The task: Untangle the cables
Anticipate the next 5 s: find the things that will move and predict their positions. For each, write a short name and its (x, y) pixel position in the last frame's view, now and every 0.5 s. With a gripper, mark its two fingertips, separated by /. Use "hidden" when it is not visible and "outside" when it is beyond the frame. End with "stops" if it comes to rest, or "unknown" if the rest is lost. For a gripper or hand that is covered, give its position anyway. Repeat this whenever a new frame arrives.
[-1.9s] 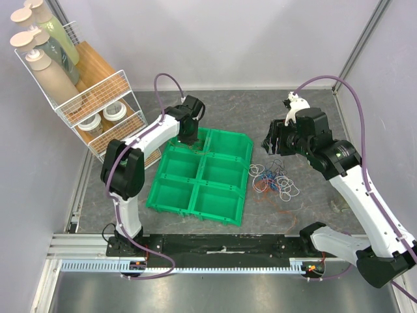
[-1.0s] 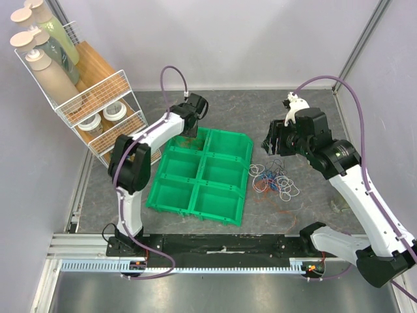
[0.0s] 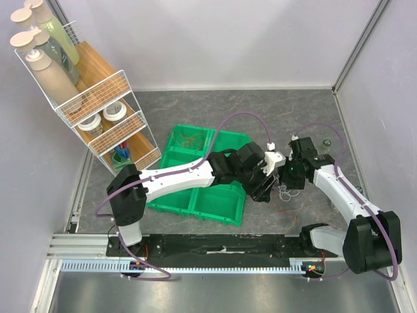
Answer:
red-orange cable: (268, 190) (270, 189) (274, 187) (274, 182) (272, 181) (270, 181) (268, 177) (267, 180) (266, 182) (265, 174) (265, 167)
blue cable: (270, 179) (272, 178) (276, 175) (277, 173) (277, 178) (277, 184) (276, 187) (275, 187) (274, 187) (276, 184) (278, 181)
robot's left gripper: (261, 190)/(268, 198) (255, 191)/(262, 199) (257, 187)/(267, 196) (266, 187)/(269, 189) (263, 184)/(263, 184) (264, 177)/(264, 177) (266, 166)/(266, 166) (271, 147)/(271, 147) (244, 81)/(244, 81) (245, 106)/(252, 110) (247, 150)/(260, 162)
robot's right gripper: (275, 185)/(286, 187) (277, 185)/(277, 185) (278, 178)/(278, 178) (277, 174)/(277, 174) (284, 173)/(290, 175) (277, 171)/(293, 172) (272, 184)/(283, 187) (280, 184)/(280, 184) (284, 187)/(284, 187) (274, 167)/(290, 170) (268, 162)/(275, 164)

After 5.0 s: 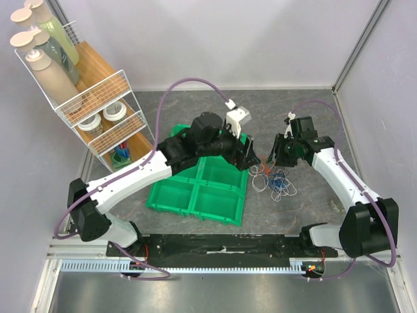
red-orange cable: (265, 167) (272, 165) (271, 171) (264, 178) (271, 155) (257, 126) (228, 99) (208, 110) (194, 125) (192, 137) (192, 138)
blue cable: (278, 181) (278, 181) (278, 181) (279, 181) (278, 183) (281, 187) (286, 192) (288, 196) stops
robot's left gripper: (247, 149)/(260, 161) (264, 172)/(271, 182) (269, 178)/(269, 178) (266, 178)/(266, 178) (276, 145)/(276, 145) (268, 114)/(268, 114) (232, 79)/(232, 79) (195, 92)/(195, 92) (189, 108)/(189, 108) (197, 131)/(197, 131) (191, 139)/(191, 139)
robot's right gripper: (268, 162)/(275, 164) (268, 163)/(273, 165) (263, 151)/(278, 158) (277, 149)/(294, 155) (265, 171)/(279, 176) (286, 180)/(286, 180) (277, 180)/(291, 183) stops

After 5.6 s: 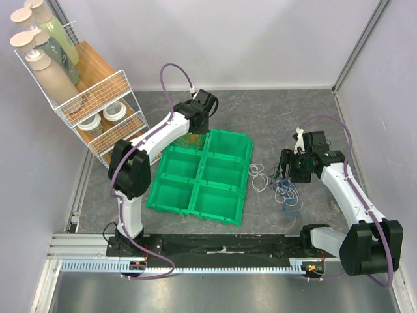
robot's left gripper: (200, 132)/(200, 132) (193, 141)/(193, 141) (188, 147)/(202, 145) (202, 136)/(216, 137) (240, 160)/(250, 167) (241, 162)/(250, 167) (229, 161)/(240, 166) (217, 165)/(226, 170) (213, 166)/(223, 171) (223, 170)/(235, 177) (245, 176)/(252, 181)
robot's right gripper: (275, 178)/(290, 180) (276, 177)/(290, 180) (276, 175)/(291, 177) (278, 175)/(291, 179) (283, 179)/(295, 183) (292, 174)/(306, 176) (253, 170)/(259, 173) (256, 175)/(260, 178) (256, 175)/(260, 177) (259, 166)/(259, 166) (257, 160)/(257, 160)

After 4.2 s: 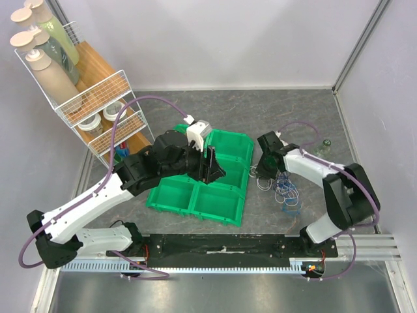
short white cable: (261, 177) (259, 173) (254, 171) (249, 168) (244, 166) hidden hidden hidden hidden hidden (183, 170)
black cable: (278, 176) (278, 176) (278, 176) (278, 176) (278, 176) (278, 176) (278, 176) (278, 176) (278, 176) (278, 176) (279, 168)
robot's left gripper: (215, 168)/(225, 173) (236, 176)/(244, 181) (252, 181)/(259, 186) (262, 177)/(262, 177) (239, 169)/(239, 169) (218, 156)/(218, 156) (177, 159)/(177, 159) (177, 168)/(192, 167) (215, 179)/(228, 182) (237, 193)/(249, 199) (240, 197)/(252, 202)
robot's right gripper: (259, 177)/(259, 177) (257, 163)/(257, 163) (257, 152)/(257, 152) (257, 153)/(257, 153) (278, 157)/(278, 157) (268, 175)/(270, 175) (268, 175)/(272, 175) (278, 185)/(282, 185) (296, 181)/(302, 183) (285, 168)/(293, 170) (285, 156)/(285, 156)

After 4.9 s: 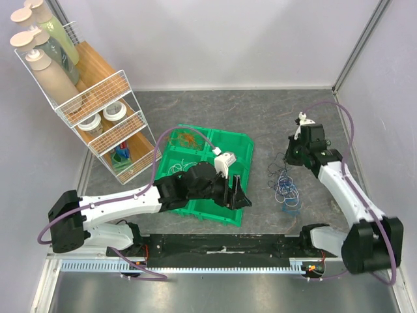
black cable: (278, 170) (281, 147) (274, 150) (269, 155) (249, 168) (238, 172) (241, 176) (246, 176) (251, 175) (261, 171) (276, 170)
robot's left gripper: (239, 198)/(250, 203) (256, 179)/(268, 184) (256, 159)/(272, 167) (259, 170)/(259, 170) (242, 182)/(242, 182) (234, 182)/(234, 182) (236, 184)/(236, 184) (237, 182)/(237, 182) (214, 180)/(214, 180) (210, 184)/(210, 184) (179, 175)/(179, 175)
robot's right gripper: (285, 158)/(285, 158) (294, 126)/(294, 126) (286, 134)/(286, 134) (281, 138)/(281, 138) (274, 137)/(276, 137) (263, 169)/(270, 168) (253, 181)/(258, 181) (257, 181)/(257, 181) (277, 176)/(277, 176) (293, 169)/(293, 169) (299, 173)/(299, 173)

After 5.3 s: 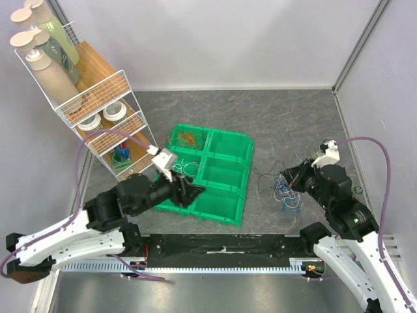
black cable: (269, 176) (261, 175) (260, 169) (247, 166) (230, 169) (223, 176) (219, 184) (219, 191) (217, 196) (215, 202) (210, 205)
robot's left gripper: (195, 179)/(205, 187) (238, 171)/(252, 183) (254, 152)/(266, 169) (256, 173)/(256, 173) (229, 166)/(229, 166) (221, 182)/(221, 182) (223, 187)/(223, 187) (235, 202)/(235, 202) (249, 206)/(249, 206) (234, 201)/(234, 201) (230, 191)/(230, 191)
robot's right gripper: (281, 170)/(281, 170) (267, 166)/(267, 166) (266, 160)/(266, 160) (268, 159)/(268, 159) (275, 160)/(289, 159) (279, 165)/(294, 165) (280, 168)/(294, 168) (279, 171)/(294, 171) (277, 173)/(292, 174) (275, 175)/(290, 176) (262, 178)/(278, 180)

